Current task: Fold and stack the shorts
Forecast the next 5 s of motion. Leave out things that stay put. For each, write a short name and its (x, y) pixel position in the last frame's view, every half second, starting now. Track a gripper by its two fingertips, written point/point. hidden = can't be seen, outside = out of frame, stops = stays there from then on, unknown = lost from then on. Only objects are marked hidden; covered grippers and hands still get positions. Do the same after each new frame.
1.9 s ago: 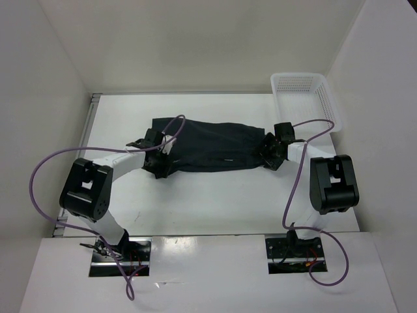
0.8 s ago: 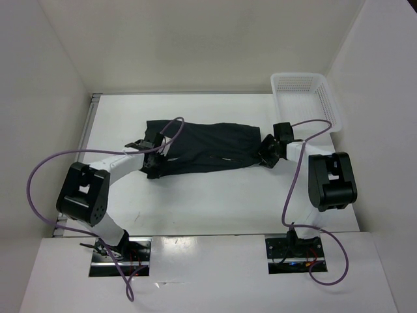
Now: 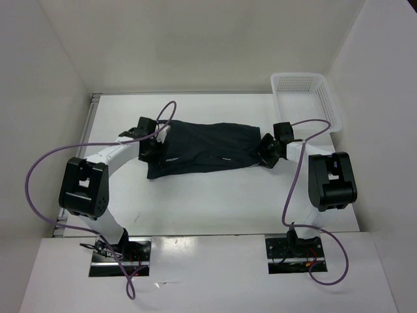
dark shorts: (200, 147) (199, 148) (196, 153) (196, 154) (197, 154) (196, 154) (196, 154) (196, 154) (199, 152) (187, 155) (185, 155)
robot's left gripper: (152, 162)/(162, 165) (153, 166)/(153, 166) (151, 187)/(152, 187) (141, 166)/(154, 167) (144, 160)/(156, 160) (140, 156)/(153, 156) (141, 154)/(153, 154) (143, 152)/(150, 153) (162, 149)/(164, 150) (168, 147)/(171, 147) (158, 142)/(169, 142)
robot's right gripper: (250, 155)/(259, 163) (252, 158)/(256, 162) (254, 160)/(254, 160) (255, 159)/(256, 159) (257, 156)/(258, 157) (250, 154)/(260, 162) (251, 150)/(262, 158) (257, 154)/(257, 154) (246, 130)/(246, 130) (176, 150)/(176, 150) (156, 162)/(167, 152)

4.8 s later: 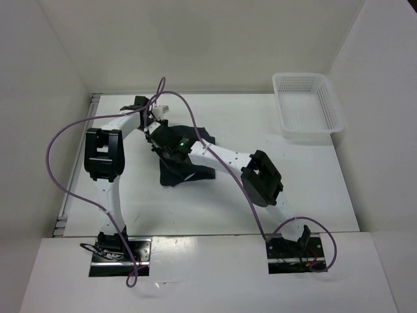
robot's left gripper: (164, 146)/(170, 146) (140, 129)/(152, 129) (160, 139)/(172, 141) (165, 146)/(174, 147) (169, 138)/(169, 138) (161, 142)/(169, 142) (154, 131)/(168, 132) (159, 161)/(171, 161) (158, 168)/(170, 169) stops
robot's right gripper: (167, 160)/(169, 159) (148, 158)/(161, 146) (198, 173)/(212, 165) (205, 178)/(217, 173) (215, 174)/(215, 174) (215, 175)/(221, 173) (209, 170)/(222, 164) (206, 170)/(206, 169) (205, 179)/(205, 179) (191, 158)/(191, 158) (196, 172)/(196, 172)

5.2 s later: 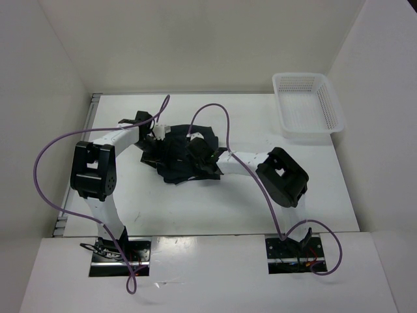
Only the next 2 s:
robot's left gripper: (157, 167)/(170, 168) (156, 166)/(170, 167) (153, 147)/(170, 150) (88, 111)/(112, 110) (56, 124)/(79, 117)
robot's right gripper: (196, 172)/(196, 172) (195, 170)/(197, 169) (204, 133)/(225, 131) (270, 121)/(291, 127) (296, 106)/(318, 116)

